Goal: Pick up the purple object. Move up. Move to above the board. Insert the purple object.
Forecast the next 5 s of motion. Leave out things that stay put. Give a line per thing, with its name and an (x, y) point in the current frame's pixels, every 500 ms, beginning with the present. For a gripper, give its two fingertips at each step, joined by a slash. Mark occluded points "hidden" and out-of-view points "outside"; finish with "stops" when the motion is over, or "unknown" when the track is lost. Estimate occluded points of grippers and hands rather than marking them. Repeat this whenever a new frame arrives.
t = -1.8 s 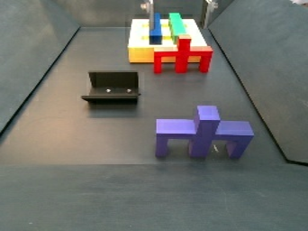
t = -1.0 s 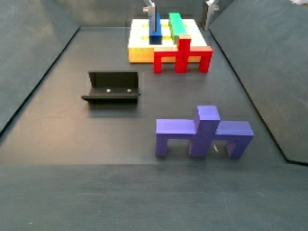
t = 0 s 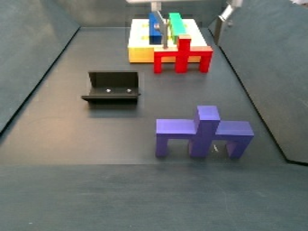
gripper: (165, 45)/(214, 42) (173, 66)/(228, 63) (178, 92)/(234, 90) (178, 110)/(231, 109) (179, 114)/(233, 115) (178, 116)/(230, 119) (178, 116)/(231, 118) (180, 116)/(232, 117) (180, 115)/(231, 116) (193, 116)/(216, 116) (195, 117)/(219, 118)

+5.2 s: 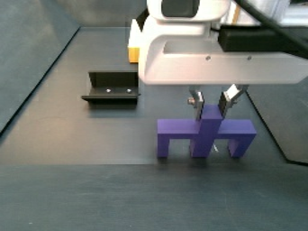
purple three-legged block: (206, 132) (210, 122) (213, 111) (239, 34) (215, 1) (187, 0) hidden hidden (165, 0) (166, 1) (166, 3)
gripper: (195, 115)/(218, 115) (196, 114)/(220, 114) (201, 88)/(228, 88) outside outside outside outside outside outside outside outside

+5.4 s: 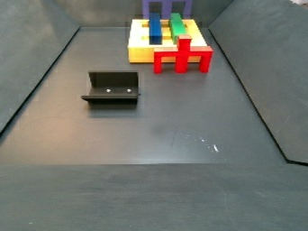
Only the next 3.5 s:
purple three-legged block: (167, 4) (166, 7) (166, 10) (166, 12) (166, 12) (166, 12) (165, 15) (165, 18)
gripper: outside outside outside outside outside outside outside (159, 4)/(170, 4)

